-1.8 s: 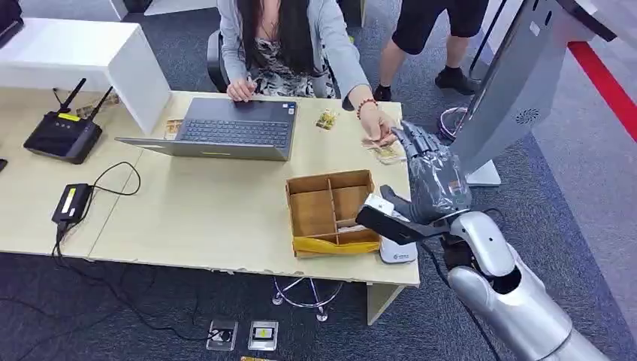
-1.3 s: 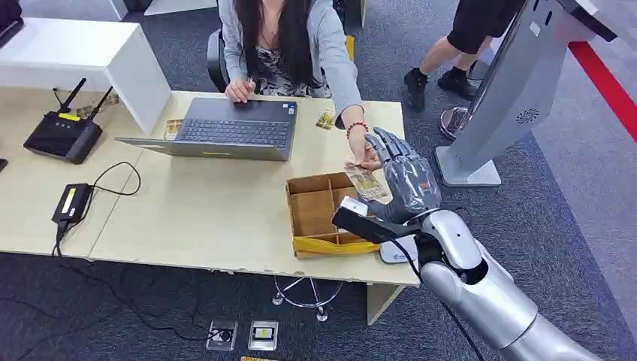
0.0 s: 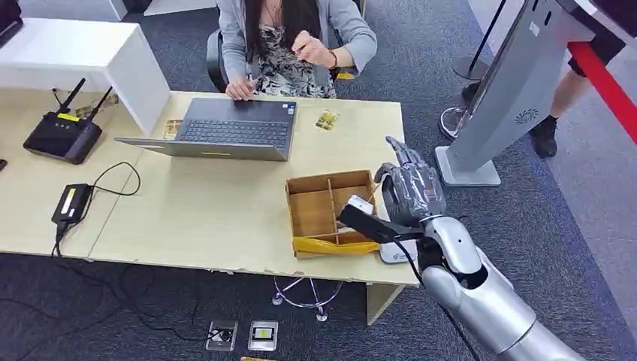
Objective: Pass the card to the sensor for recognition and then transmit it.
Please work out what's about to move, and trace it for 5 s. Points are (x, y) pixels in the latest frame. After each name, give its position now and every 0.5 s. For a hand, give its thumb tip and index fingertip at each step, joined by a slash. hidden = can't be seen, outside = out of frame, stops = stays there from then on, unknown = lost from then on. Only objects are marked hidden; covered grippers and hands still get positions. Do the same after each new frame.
pale printed card: (377, 188) hidden hidden hidden hidden (402, 185) (392, 163) (380, 153) (371, 150) (362, 146) (366, 141)
yellow printed card: (325, 120) (325, 120) (325, 120) (325, 120) (325, 120) (325, 120) (325, 120) (325, 120) (325, 120) (325, 120) (333, 143)
brown divided box with yellow tape: (332, 212) (332, 212) (332, 212) (332, 212) (332, 212) (332, 212) (332, 212) (331, 206) (329, 199) stops
five-fingered robot hand: (379, 185)/(376, 179) (395, 200)/(391, 194) (408, 213)/(403, 207) (408, 216)/(405, 211) (408, 204)/(404, 199) (407, 189)/(402, 183) (399, 159)/(393, 153) (388, 146)/(382, 141) (378, 143)/(372, 137) (365, 145)/(363, 133) (397, 147)/(405, 130)
human hand on the right: (297, 53)/(294, 47) (292, 59)/(287, 59) (289, 64)/(282, 69) (289, 64)/(281, 70) (287, 62)/(280, 69) (283, 60)/(279, 67) (303, 115)/(305, 125) (322, 160)/(327, 165) (354, 161)/(361, 167) (359, 140)/(366, 146) (356, 149)/(360, 158)
human hand on the left: (254, 86)/(250, 98) (273, 70)/(275, 83) (288, 58)/(296, 71) (288, 60)/(296, 73) (284, 60)/(293, 72) (279, 60)/(288, 71) (281, 67)/(283, 77) (277, 73)/(278, 83) (277, 73)/(277, 84) (279, 73)/(279, 84) outside

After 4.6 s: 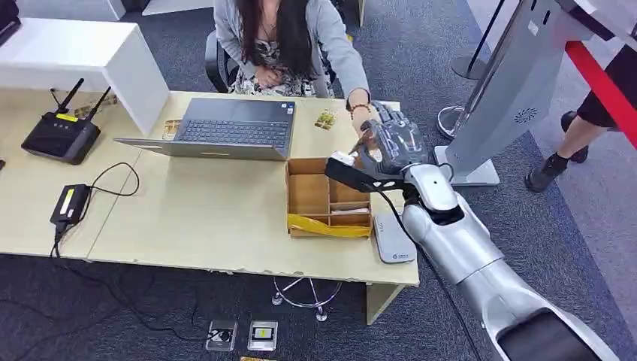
pale printed card: (360, 146) (368, 139) (376, 133) (380, 130) stops
yellow printed card: (325, 120) (335, 149) (345, 178) (351, 198) (349, 205) (348, 210) (348, 210) (346, 208) (346, 208) (346, 208) hidden
five-fingered robot hand: (362, 146)/(361, 132) (406, 147)/(416, 130) (450, 148)/(472, 128) (475, 153)/(501, 126) (470, 163)/(493, 123) (463, 169)/(483, 121) (444, 171)/(460, 119) (410, 199)/(416, 133) (373, 216)/(379, 157) (344, 232)/(345, 177) (320, 233)/(320, 179)
human hand on the right: (358, 135)/(365, 141) (356, 153)/(358, 162) (354, 171)/(351, 184) (351, 185)/(348, 200) (347, 192)/(351, 206) (337, 189)/(344, 201) (306, 150)/(309, 161) (307, 119)/(313, 125) (304, 5)/(302, 0) outside (274, 10)/(270, 0)
human hand on the left: (280, 73)/(280, 84) outside outside outside outside (276, 79)/(278, 87) (280, 75)/(281, 85) (281, 72)/(281, 83) (284, 65)/(287, 75) (291, 60)/(296, 69) (289, 60)/(294, 69)

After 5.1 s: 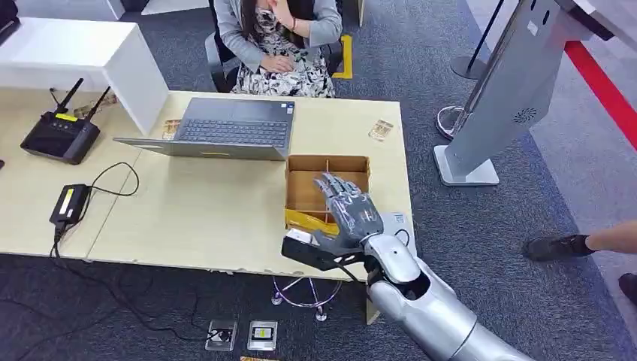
brown divided box with yellow tape: (326, 194) (326, 194) (326, 194) (326, 194) (326, 194) (326, 199) (325, 209) stops
five-fingered robot hand: (316, 233)/(316, 179) (311, 233)/(314, 179) (318, 232)/(323, 180) (325, 233)/(329, 184) (330, 235)/(334, 186) (333, 233)/(334, 198) (337, 228)/(334, 219) (336, 221)/(332, 213) (326, 186)/(321, 182) (317, 151)/(309, 151) (310, 149)/(306, 136)
human hand on the right: (274, 10)/(270, 0) (275, 60)/(266, 65) (276, 62)/(265, 68) (276, 62)/(265, 68) (276, 62)/(265, 68) (276, 62)/(265, 68) (276, 62)/(265, 68) (275, 61)/(265, 67) (274, 55)/(266, 61) (273, 49)/(267, 56) (286, 62)/(282, 69)

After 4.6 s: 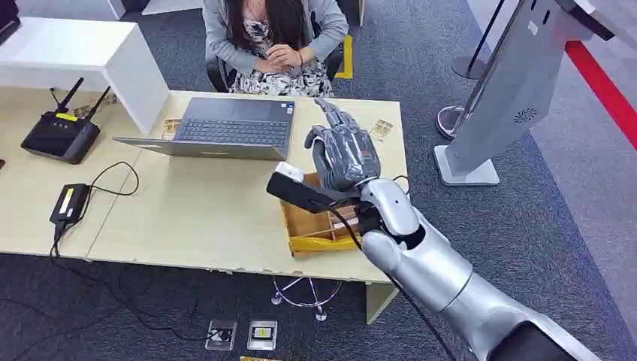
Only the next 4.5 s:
five-fingered robot hand: (316, 144)/(307, 145) (309, 150)/(306, 134) (302, 157)/(305, 124) (295, 164)/(304, 114) (401, 126)/(424, 104) (511, 178)/(530, 163) outside outside outside outside
human hand on the right: (273, 48)/(267, 55) (289, 65)/(286, 73) (305, 83)/(305, 91) (321, 101)/(324, 110) (282, 85)/(281, 95) (266, 70)/(261, 77) (263, 63)/(256, 69) stops
human hand on the left: (279, 62)/(287, 69) (279, 63)/(286, 70) (279, 64)/(286, 72) (280, 65)/(286, 74) (286, 58)/(292, 66) (270, 70)/(276, 80) (258, 83)/(264, 91) (266, 87)/(267, 94) stops

